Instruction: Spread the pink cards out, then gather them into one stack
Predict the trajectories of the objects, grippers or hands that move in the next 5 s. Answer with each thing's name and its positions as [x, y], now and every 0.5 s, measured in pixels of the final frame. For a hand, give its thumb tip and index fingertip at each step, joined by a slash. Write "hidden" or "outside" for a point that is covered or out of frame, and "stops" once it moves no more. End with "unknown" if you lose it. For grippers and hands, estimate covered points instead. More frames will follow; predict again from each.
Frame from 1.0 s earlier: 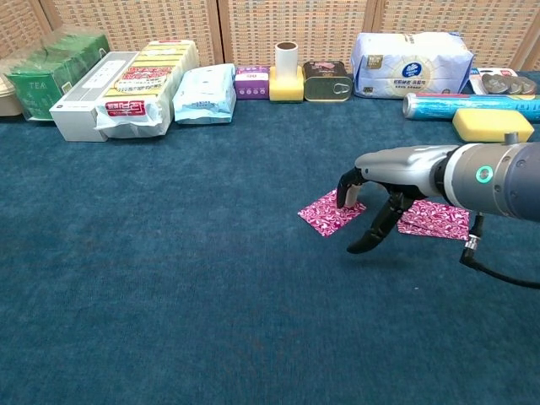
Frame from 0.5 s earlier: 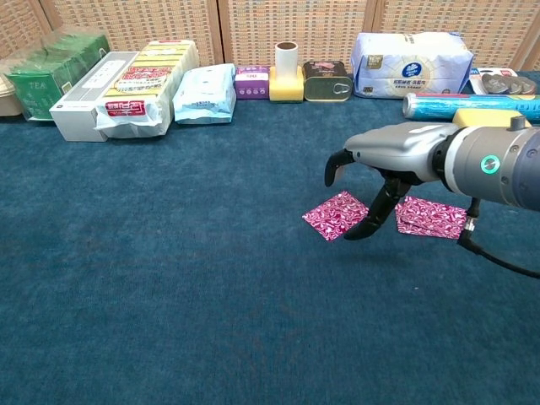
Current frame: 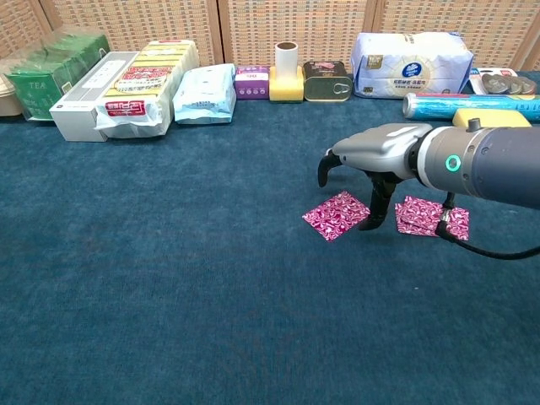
pink patterned card: [337, 216] [337, 216] [337, 216] [337, 216] [337, 216] [338, 217] [344, 214] [368, 199] [401, 187] [413, 195] [418, 204]
silver and black robot hand: [362, 228]/[321, 185] [354, 235]/[314, 196] [353, 239]/[316, 202] [351, 238]/[318, 203] [349, 237]/[319, 204] [349, 237]/[320, 205] [350, 232]/[326, 205] [367, 216]/[350, 193] [392, 202]/[383, 178] [400, 206]/[398, 181] [403, 213]/[405, 188]

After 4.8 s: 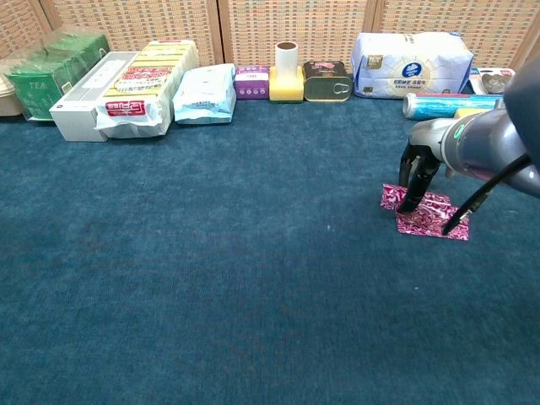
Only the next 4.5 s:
pink patterned card: [415, 202] [421, 207] [430, 210] [433, 209] [434, 216] stops
silver and black robot hand: [402, 211]/[402, 186] [406, 215]/[408, 192] [419, 218]/[418, 196] [425, 219]/[423, 196] [422, 224]/[419, 195] [412, 218]/[410, 185] [405, 208]/[402, 172] [403, 200]/[397, 153] [423, 159]/[405, 80] [465, 128]/[435, 27]

